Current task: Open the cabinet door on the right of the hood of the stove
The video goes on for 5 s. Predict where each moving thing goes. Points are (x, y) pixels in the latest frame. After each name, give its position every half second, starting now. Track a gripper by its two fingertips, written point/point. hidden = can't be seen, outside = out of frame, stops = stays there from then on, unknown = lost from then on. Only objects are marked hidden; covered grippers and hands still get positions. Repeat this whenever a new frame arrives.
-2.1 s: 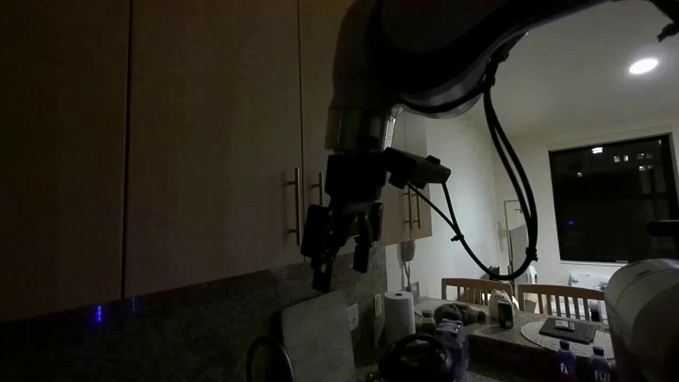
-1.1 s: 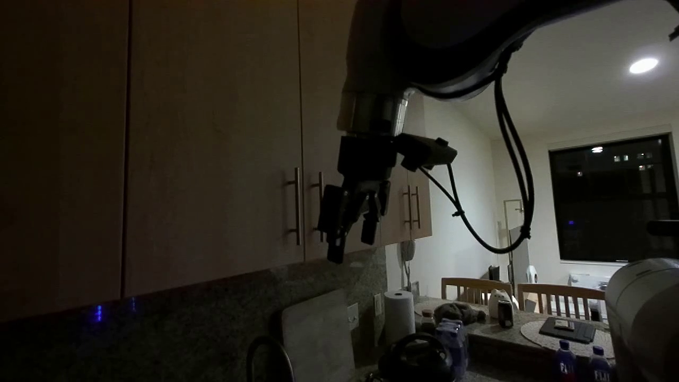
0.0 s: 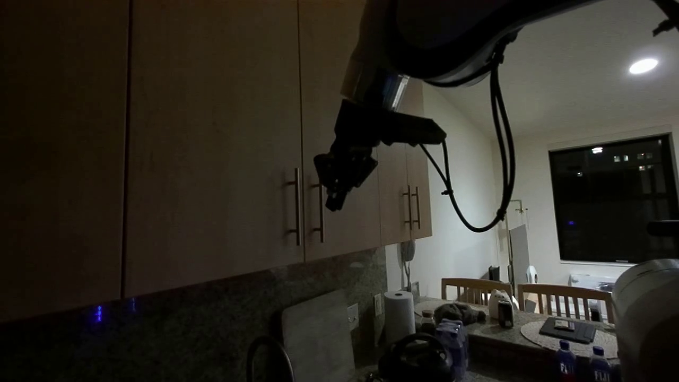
gripper: (337, 207)/(331, 208) (299, 182)/(299, 182) (304, 164)/(304, 164) (307, 178)/(307, 178) (300, 192)/(299, 192) (290, 204)/(289, 204) (285, 195)/(285, 195) (271, 206)/(271, 206) (268, 210)/(268, 210) (294, 186)/(293, 187) (289, 189)/(289, 189)

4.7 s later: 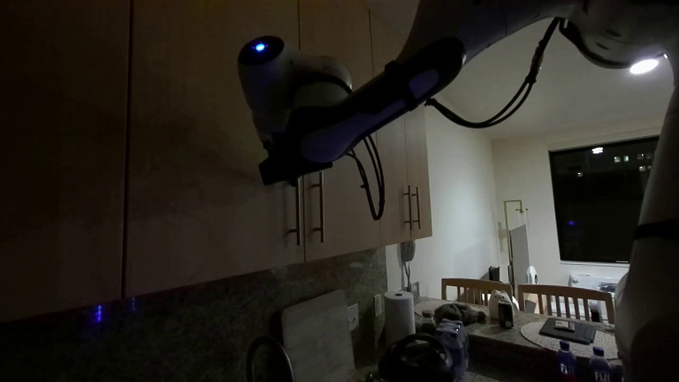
gripper: (294, 183)/(293, 183) (291, 192)/(290, 192) (294, 200)/(294, 200) (292, 205)/(292, 205) (296, 205)/(296, 205) (300, 199)/(300, 199) (294, 191)/(294, 191) (298, 191)/(294, 192) (312, 195)/(291, 203) (321, 183)/(289, 195) (314, 186)/(283, 200)

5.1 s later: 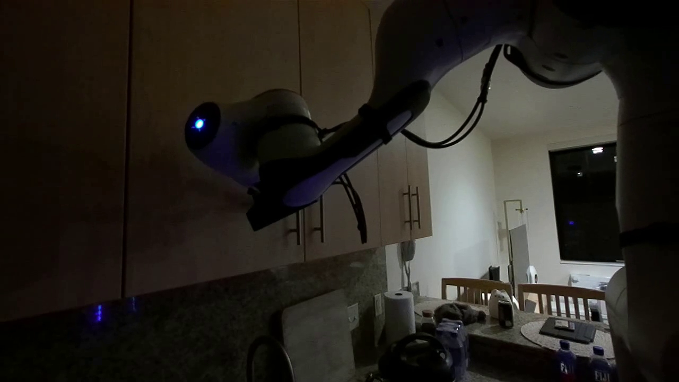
gripper: (314, 187)/(284, 201) (315, 195)/(286, 208) (317, 195)/(288, 206) (317, 198)/(288, 207) (315, 203)/(286, 212) (315, 201)/(287, 210) (325, 194)/(297, 206) (328, 198)/(300, 208) (328, 198)/(300, 208) stops

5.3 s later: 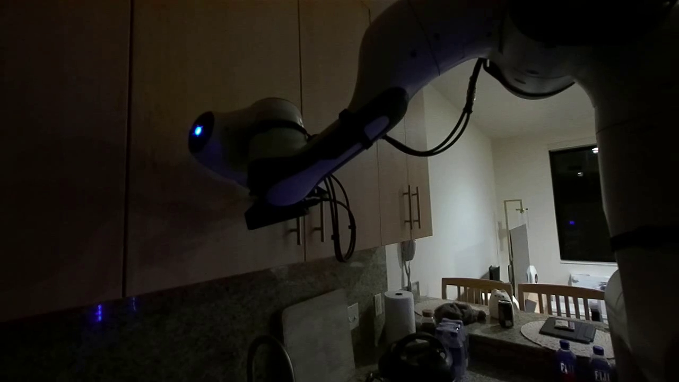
wooden cabinet door with metal bar handle: (214, 140) (214, 140) (214, 140) (214, 140) (215, 140) (218, 140) (221, 140) (224, 141) (226, 142) (229, 142) (232, 142)
gripper: (325, 197)/(296, 205) (326, 198)/(297, 205) (328, 201)/(298, 206) (330, 202)/(299, 206) (332, 203)/(302, 205) (336, 203)/(305, 205) (344, 205)/(313, 206) (349, 206)/(318, 206) (353, 204)/(321, 205) (357, 203)/(325, 205) (365, 202)/(333, 204)

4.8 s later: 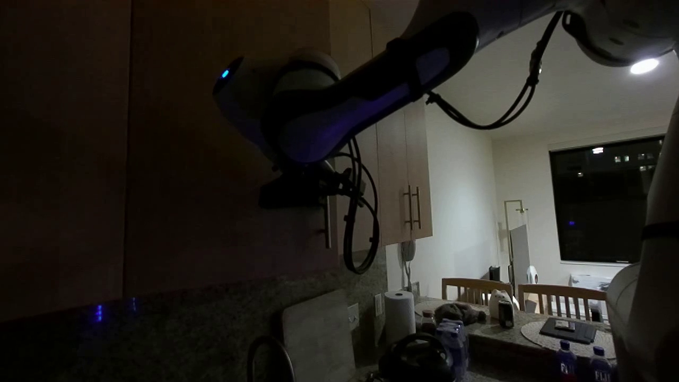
wooden cabinet door with metal bar handle: (230, 142) (234, 143) (238, 143) (242, 144) stops
gripper: (361, 203)/(329, 204) (368, 202)/(336, 204) (372, 203)/(340, 203) (375, 202)/(346, 202) (375, 200)/(348, 201) (372, 197)/(347, 200) (368, 198)/(347, 198) (366, 195)/(346, 196) (342, 166)/(329, 169) (311, 144)/(294, 151) (307, 118)/(279, 128)

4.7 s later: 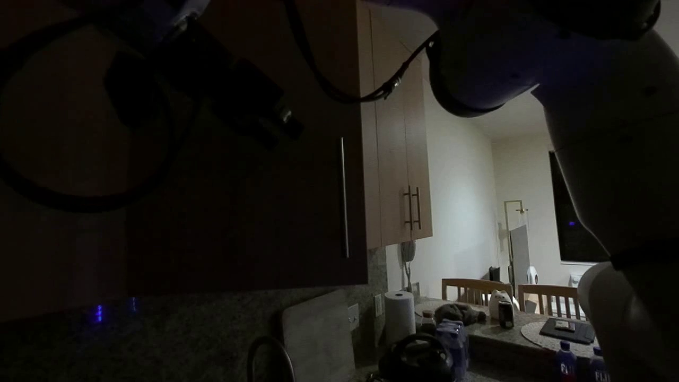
gripper: (299, 135)/(277, 144) (333, 104)/(298, 116) (405, 101)/(355, 111) (479, 131)/(422, 134) (477, 142)/(435, 133) (464, 153)/(429, 142) (446, 173)/(408, 164) (430, 184)/(392, 171) (405, 184)/(371, 164) (393, 183)/(362, 157) (386, 188)/(355, 161)

